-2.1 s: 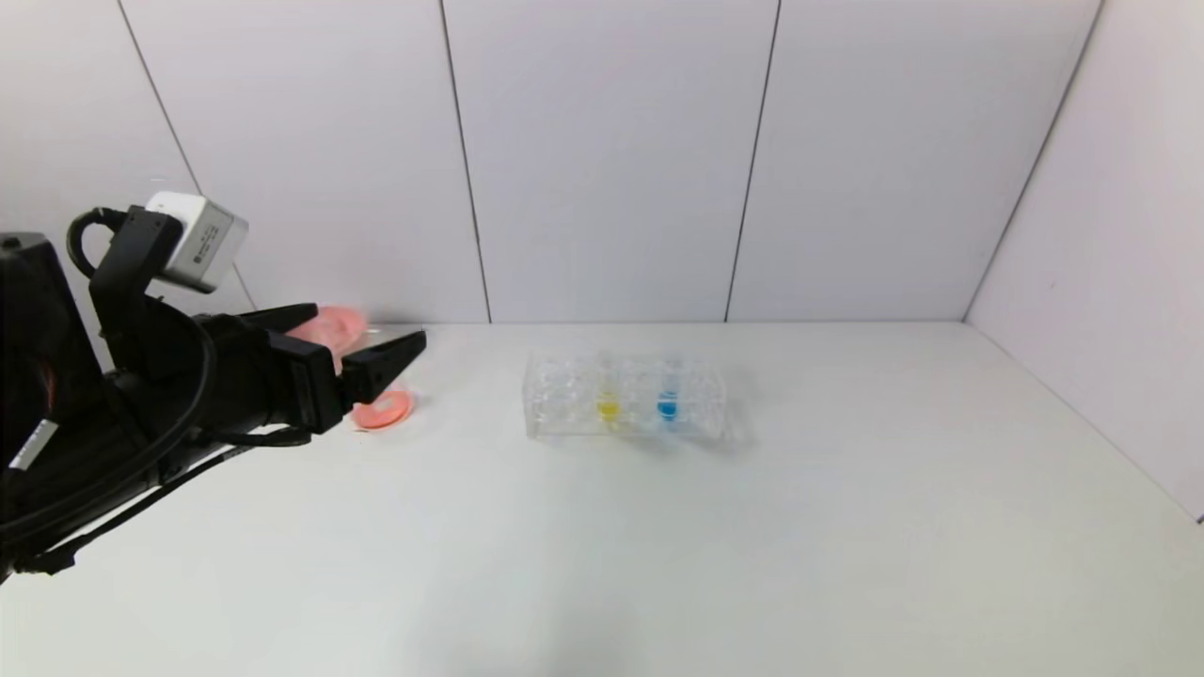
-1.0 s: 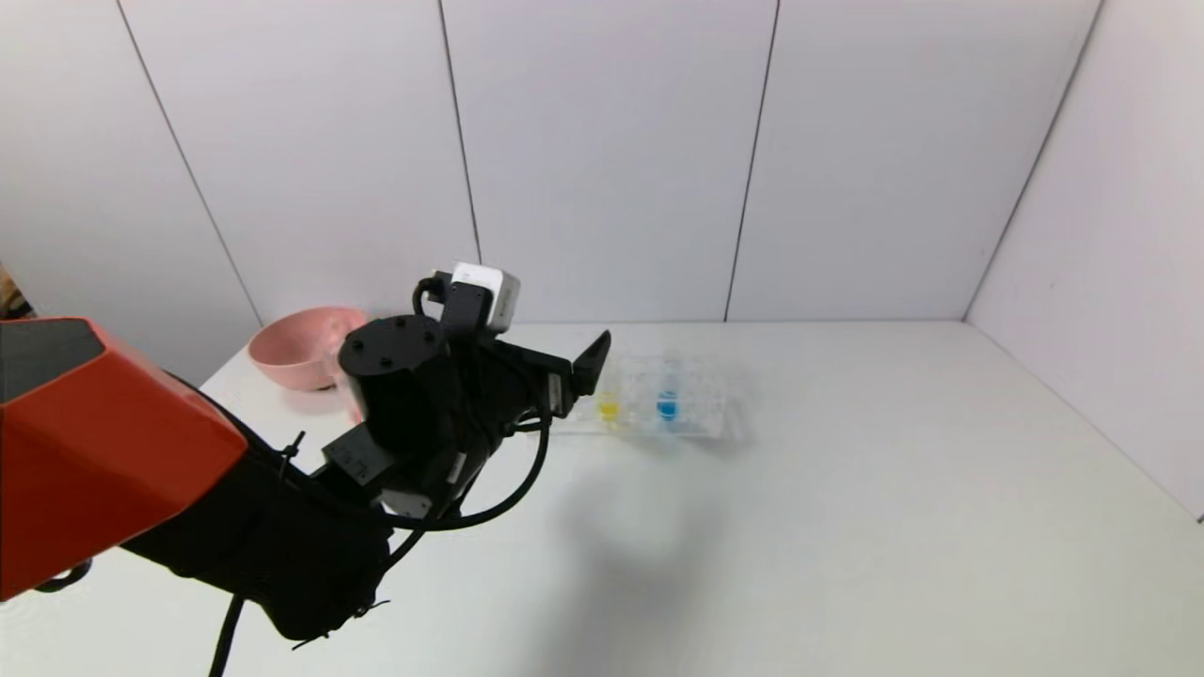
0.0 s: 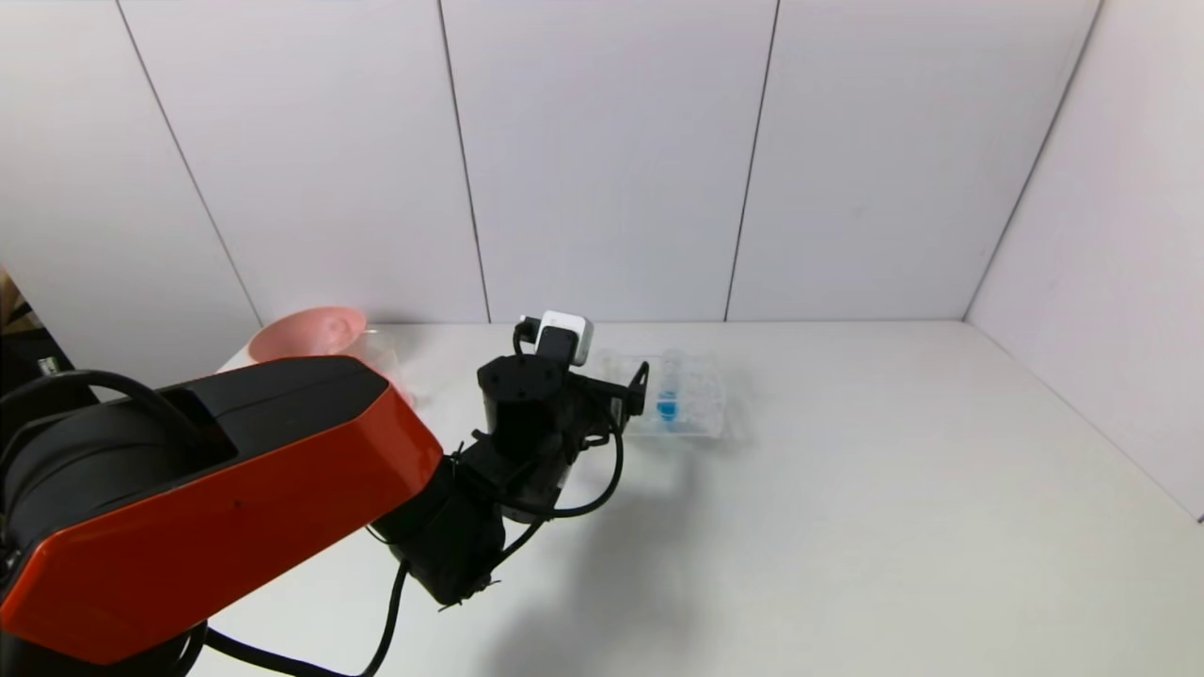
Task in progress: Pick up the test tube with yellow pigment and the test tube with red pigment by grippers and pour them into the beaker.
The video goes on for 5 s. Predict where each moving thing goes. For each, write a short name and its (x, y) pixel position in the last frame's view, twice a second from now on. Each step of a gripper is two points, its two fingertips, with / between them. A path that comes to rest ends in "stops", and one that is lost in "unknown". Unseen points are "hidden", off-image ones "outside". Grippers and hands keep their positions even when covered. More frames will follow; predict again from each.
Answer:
test tube with yellow pigment: (608, 389) (608, 389) (608, 389) (608, 389) (608, 389) (608, 386) (608, 365) (608, 344) (589, 310) (510, 264) (432, 219)
robot's left gripper: (564, 351)/(641, 367) (570, 357)/(647, 373) (575, 363)/(644, 377) (599, 367)/(618, 371) (599, 367)/(617, 371) (599, 364)/(617, 368) (603, 342)/(622, 346) (607, 319)/(626, 323) (586, 283)/(606, 287) (514, 218)/(536, 222) (436, 184)/(460, 188)

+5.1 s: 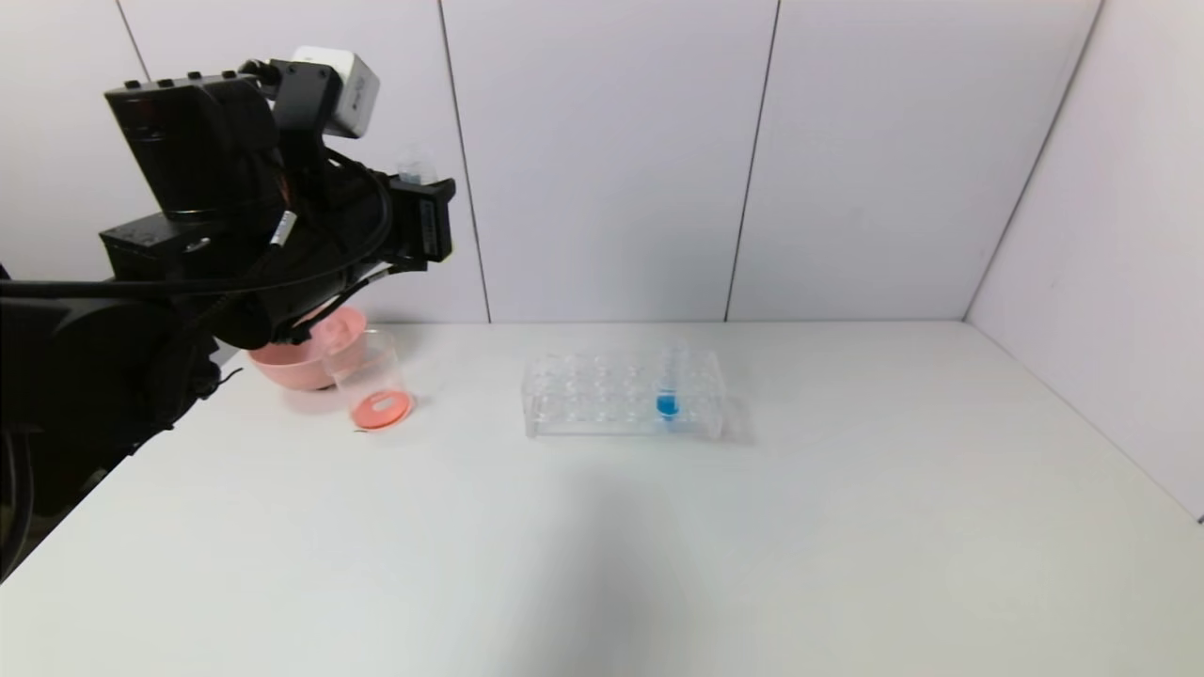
test tube with yellow pigment: (421, 213) (349, 220) (282, 229) (249, 256) (244, 261) (245, 261) (246, 261) (256, 257) (264, 263) (267, 280) (272, 302)
robot's left gripper: (425, 182)/(449, 186) (341, 183)/(364, 187) (274, 203)/(296, 206) (235, 234)/(257, 236) (218, 258)/(239, 260) (215, 258)/(237, 260) (237, 245)/(256, 248) (257, 221)/(274, 229) (268, 239)/(283, 246) (272, 265)/(285, 275) (288, 286)/(296, 300)

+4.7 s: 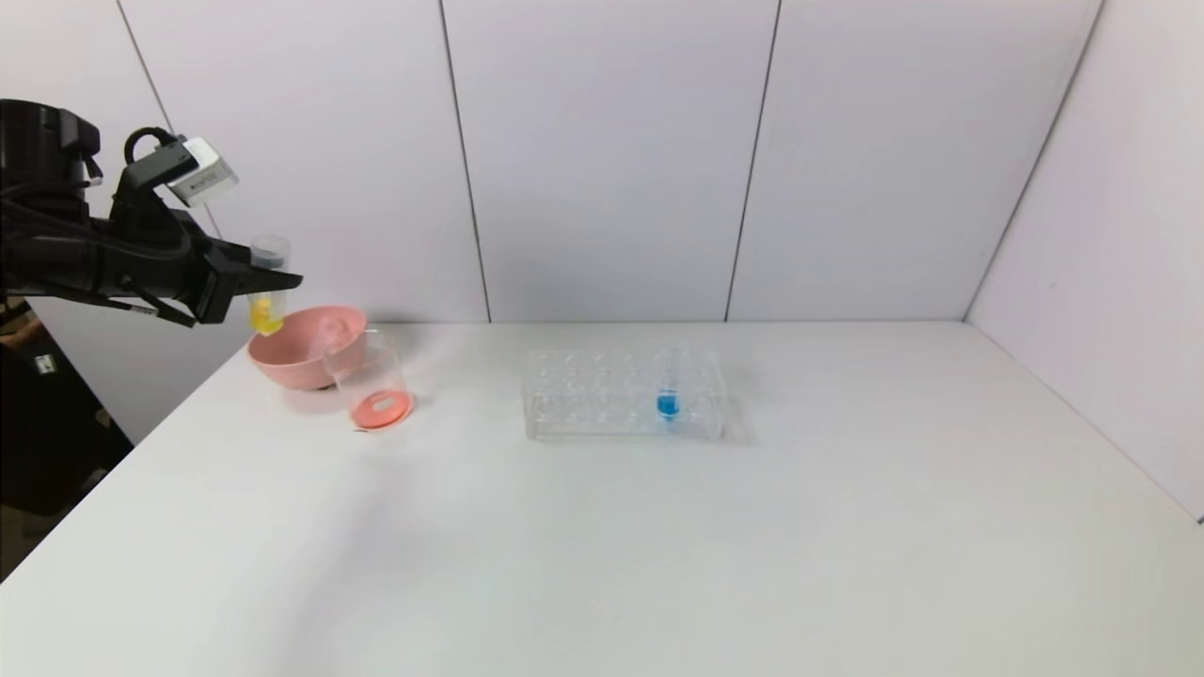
test tube with yellow pigment: (267, 286) (274, 311) (282, 316) (287, 317) (278, 321) (262, 324) (266, 330) (271, 332) stops
robot's left gripper: (277, 265)/(288, 276) (290, 293)/(297, 307) (294, 295)/(300, 310) (305, 301)/(310, 315) (299, 304)/(303, 321) (285, 309)/(289, 325) (288, 316)/(292, 332) stops

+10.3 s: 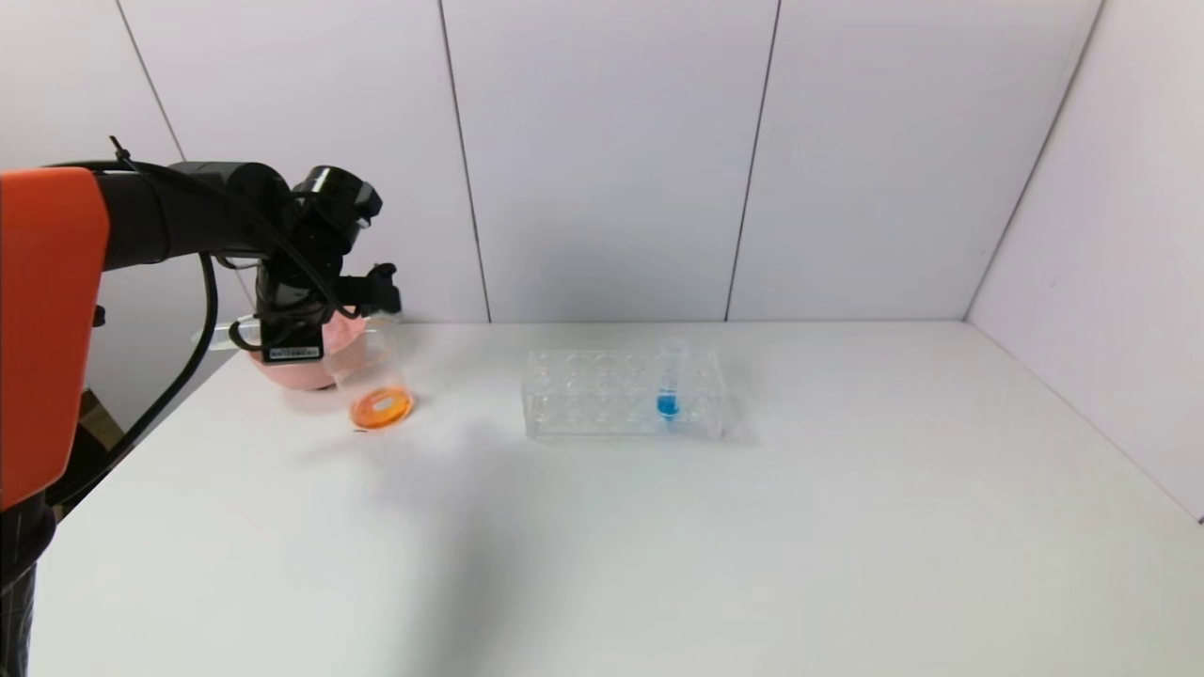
test tube with yellow pigment: (282, 338) (282, 338) (284, 338) (287, 316) (290, 289) (293, 263) (292, 250) (308, 247) (325, 222) (325, 234) (325, 248)
robot's left gripper: (284, 324)/(285, 342) (284, 323)/(286, 342) (283, 322)/(284, 341) (308, 302)/(312, 320) (324, 270)/(337, 285) (295, 226)/(316, 233) (295, 216)/(316, 220) (307, 211)/(327, 215) (323, 188)/(342, 191) (313, 191)/(333, 193) (310, 224)/(329, 225)

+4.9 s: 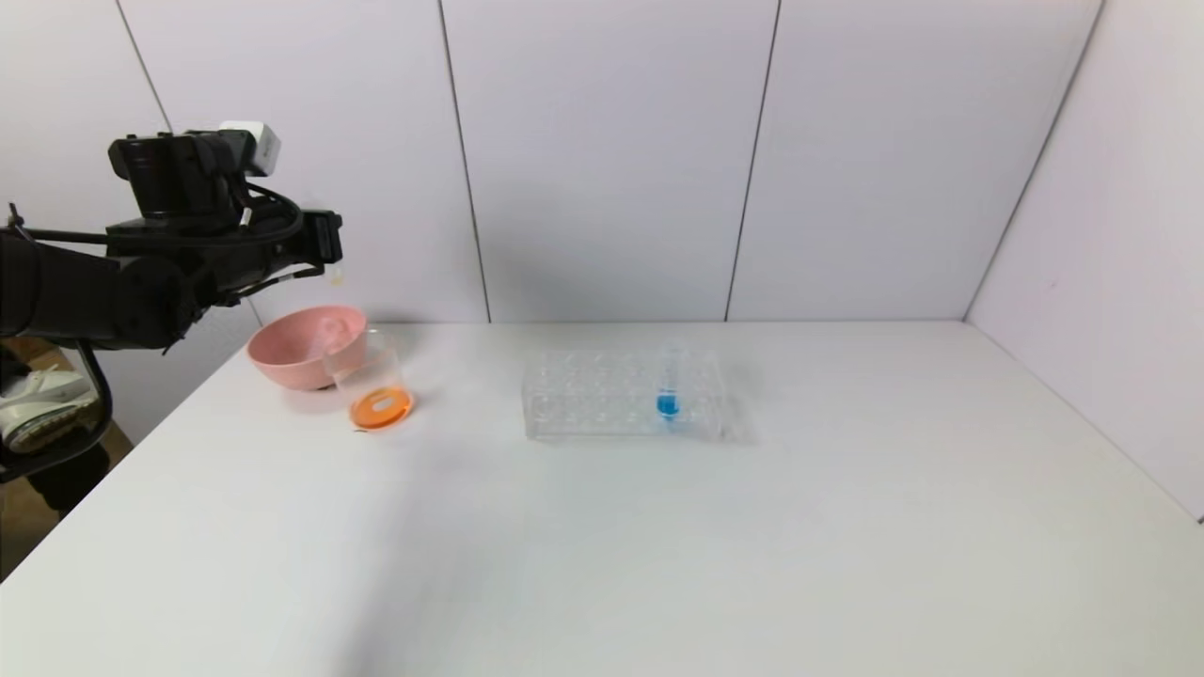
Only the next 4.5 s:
test tube with yellow pigment: (325, 244) (322, 271) (317, 296) (308, 309) (311, 318) (316, 325) (321, 333) stops
robot's left gripper: (312, 220)/(331, 220) (308, 254)/(327, 254) (297, 265)/(315, 265) (284, 279)/(302, 279) (286, 283)/(305, 282) (270, 282)/(325, 281) (255, 270)/(332, 269) (164, 126)/(269, 129) outside outside

